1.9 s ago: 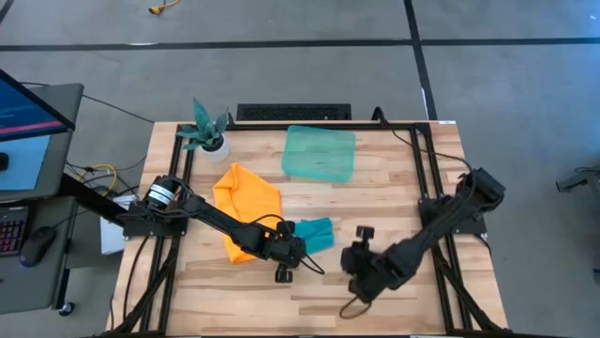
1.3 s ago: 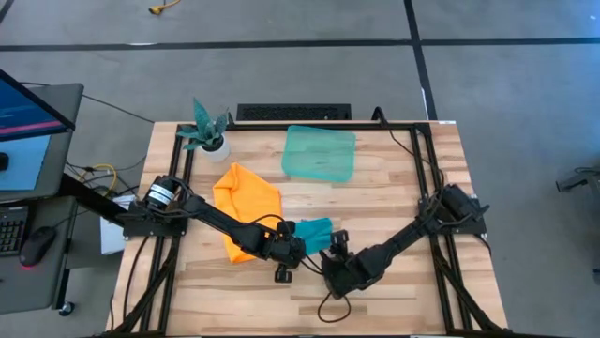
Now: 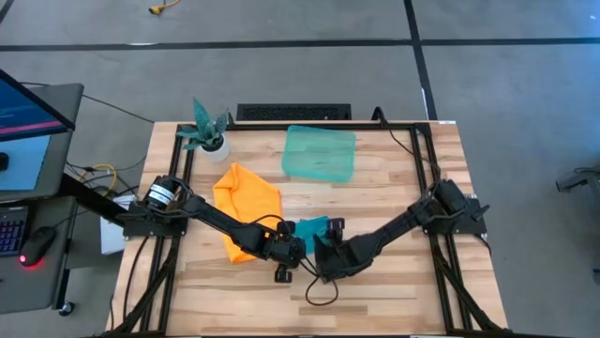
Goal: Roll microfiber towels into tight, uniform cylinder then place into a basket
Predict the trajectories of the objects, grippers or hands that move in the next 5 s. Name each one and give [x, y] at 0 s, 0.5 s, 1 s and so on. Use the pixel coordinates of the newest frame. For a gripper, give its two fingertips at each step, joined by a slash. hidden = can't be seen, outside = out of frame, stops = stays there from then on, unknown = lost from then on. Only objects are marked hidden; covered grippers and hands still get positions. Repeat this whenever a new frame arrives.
robot's left gripper: [296, 252]/[296, 259] [296, 252]/[296, 260] [296, 252]/[295, 259] [296, 252]/[295, 260] [291, 249]/[290, 257] [290, 248]/[289, 256] [295, 254]/[293, 262] [293, 253]/[291, 265] [295, 248]/[293, 263] [297, 240]/[295, 254] [294, 233]/[293, 246]
robot's right gripper: [326, 246]/[326, 234] [327, 247]/[325, 235] [325, 243]/[325, 231] [324, 242]/[325, 234] [325, 241]/[325, 240] [325, 243]/[325, 242] [326, 249]/[326, 248] stops

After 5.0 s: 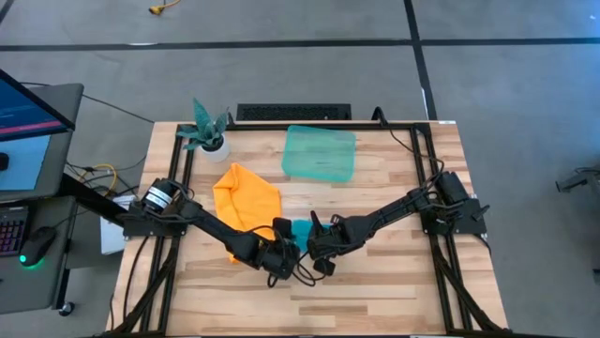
teal microfiber towel: [308, 235] [308, 234] [307, 234] [308, 235] [309, 235] [309, 235] [309, 240] [313, 251] [317, 263] [321, 269] [325, 268]
robot's left gripper: [294, 233]/[293, 246] [294, 233]/[293, 245] [285, 229]/[285, 238] [289, 239]/[288, 248] [298, 238]/[296, 247] [294, 237]/[293, 244] [293, 252]/[293, 254] [293, 275]/[293, 276] [300, 269]/[301, 270] [303, 262]/[303, 264] [301, 260]/[301, 261]
robot's right gripper: [327, 253]/[327, 252] [327, 254]/[327, 252] [327, 254]/[328, 252] [327, 253]/[327, 252] [327, 254]/[327, 252] [328, 254]/[328, 253] [332, 266]/[332, 265] [335, 295]/[334, 294] [336, 303]/[336, 301] [339, 295]/[339, 293] [345, 295]/[345, 287]

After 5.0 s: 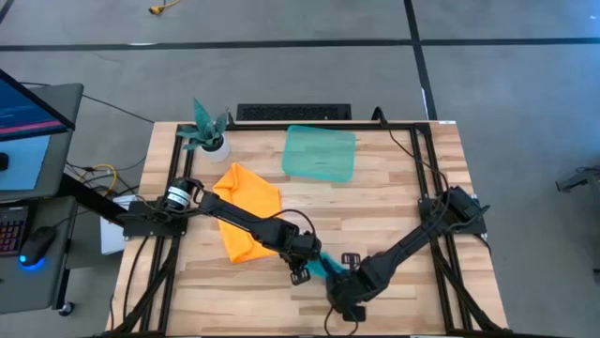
robot's left gripper: [301, 260]/[301, 261] [301, 260]/[301, 261] [301, 260]/[301, 262] [301, 260]/[302, 262] [301, 258]/[302, 266] [297, 254]/[298, 263] [312, 277]/[309, 286] [313, 254]/[312, 263] stops
robot's right gripper: [345, 295]/[345, 287] [324, 298]/[322, 291] [330, 275]/[330, 268] [331, 269]/[332, 263] [331, 269]/[333, 263] [331, 269]/[333, 263] [331, 270]/[332, 263] [331, 270]/[332, 264] [330, 271]/[331, 265] [336, 270]/[337, 264] [348, 258]/[348, 251]

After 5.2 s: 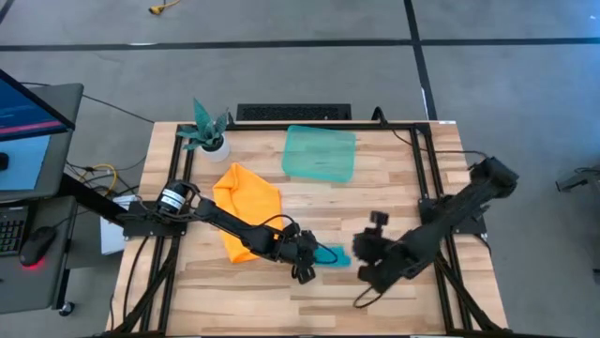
robot's right gripper: [353, 242]/[355, 235] [364, 239]/[367, 234] [350, 245]/[353, 237] [339, 251]/[343, 240] [333, 260]/[338, 250] [338, 265]/[340, 260] [339, 263]/[340, 262] [337, 261]/[339, 254] [344, 253]/[345, 244] [342, 277]/[341, 268] [335, 274]/[334, 258]

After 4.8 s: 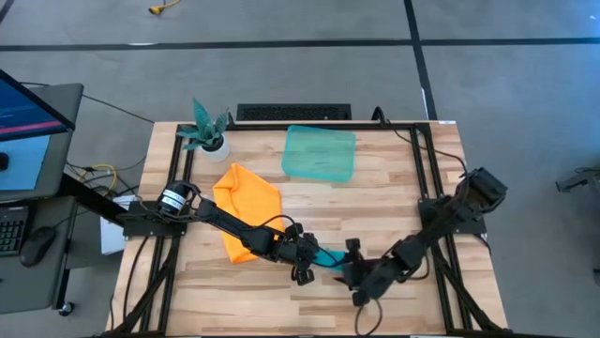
teal microfiber towel: [328, 259] [327, 257] [326, 249] [325, 240] [321, 216] [316, 177] [317, 164] [317, 151] [318, 140] stops
robot's left gripper: [312, 258]/[312, 259] [312, 258]/[312, 259] [312, 256]/[313, 257] [310, 242]/[310, 242] [306, 218]/[306, 218] [305, 181]/[305, 181] [304, 149]/[304, 150] [306, 138]/[306, 138] [308, 137]/[309, 138] [307, 137]/[308, 138] [303, 133]/[306, 138]
robot's right gripper: [333, 278]/[332, 265] [335, 269]/[335, 255] [335, 258]/[335, 257] [332, 239]/[332, 237] [328, 215]/[328, 214] [326, 177]/[326, 175] [323, 153]/[324, 151] [325, 146]/[325, 144] [327, 141]/[327, 140] [329, 143]/[329, 141] [331, 144]/[331, 142]

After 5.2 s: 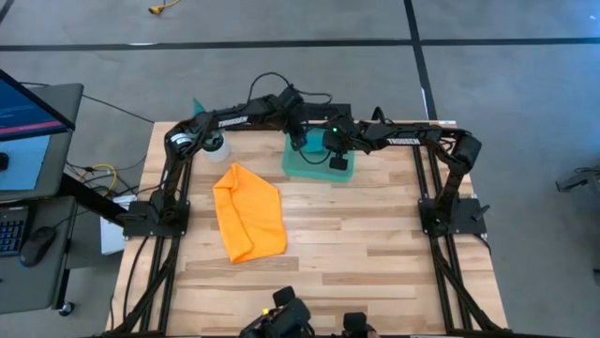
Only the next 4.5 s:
robot's left gripper: [303, 129]/[306, 136] [296, 130]/[298, 136] [292, 126]/[293, 132] [293, 160]/[293, 167] [284, 213]/[284, 221] [285, 236]/[284, 245] [279, 245]/[279, 254] [269, 243]/[269, 251] [263, 238]/[264, 246] [260, 229]/[262, 237]
robot's right gripper: [331, 144]/[331, 142] [332, 149]/[334, 139] [336, 145]/[339, 133] [339, 168]/[343, 157] [323, 209]/[324, 197] [313, 240]/[312, 229] [316, 260]/[314, 249] [317, 262]/[314, 251] [303, 250]/[302, 239] [281, 254]/[280, 245]

